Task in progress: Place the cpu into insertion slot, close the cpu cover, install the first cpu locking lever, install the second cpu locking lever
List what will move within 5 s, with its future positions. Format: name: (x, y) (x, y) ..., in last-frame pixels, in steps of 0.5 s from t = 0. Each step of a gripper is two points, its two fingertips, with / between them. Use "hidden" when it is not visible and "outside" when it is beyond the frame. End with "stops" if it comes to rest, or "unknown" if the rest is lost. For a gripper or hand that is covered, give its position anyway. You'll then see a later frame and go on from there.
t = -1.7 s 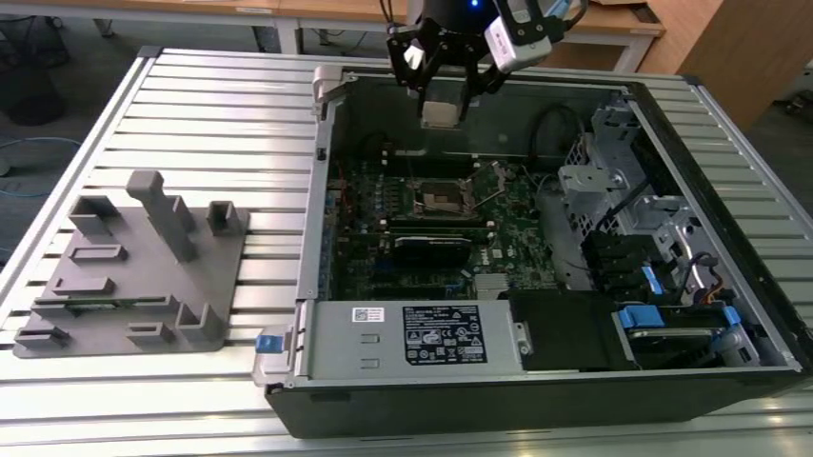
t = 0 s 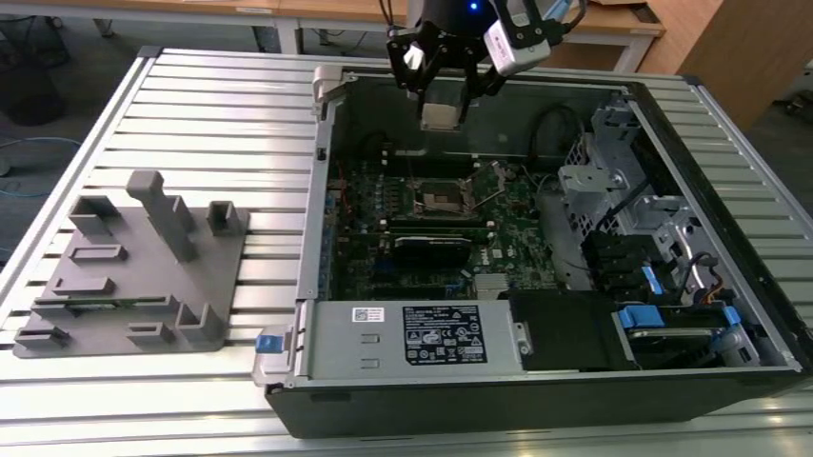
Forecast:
silver square CPU: (440, 118) (440, 120) (440, 122) (440, 127) (440, 133) (440, 138) stops
gripper: (454, 136)/(420, 135) (454, 137)/(420, 136) (454, 140)/(420, 139) (454, 144)/(421, 144) (454, 149)/(421, 149) (454, 154)/(421, 154) stops

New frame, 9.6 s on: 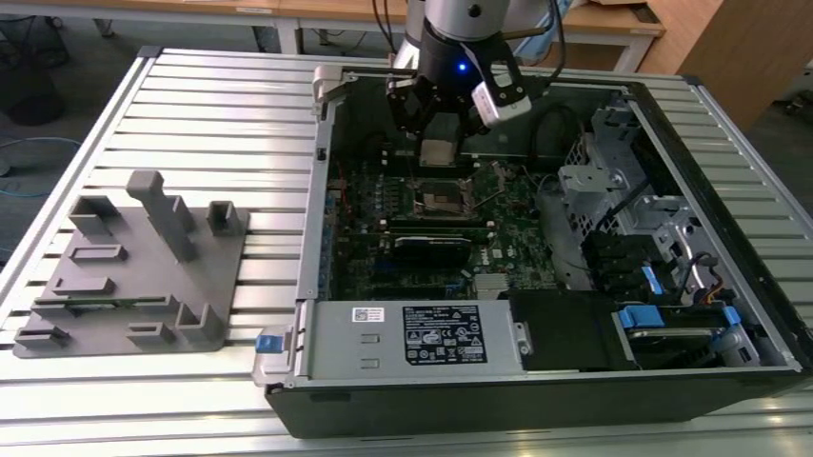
silver square CPU: (437, 154) (437, 154) (436, 156) (436, 160) (438, 162) (440, 164) (443, 167) (446, 169) (448, 173) stops
gripper: (451, 167)/(420, 167) (451, 167)/(420, 167) (451, 170)/(419, 170) (450, 173)/(419, 173) (453, 175)/(422, 175) (455, 177)/(424, 177) (455, 180)/(425, 180) (459, 182)/(428, 182) (461, 184)/(431, 184) (460, 188)/(430, 188) (460, 191)/(430, 191)

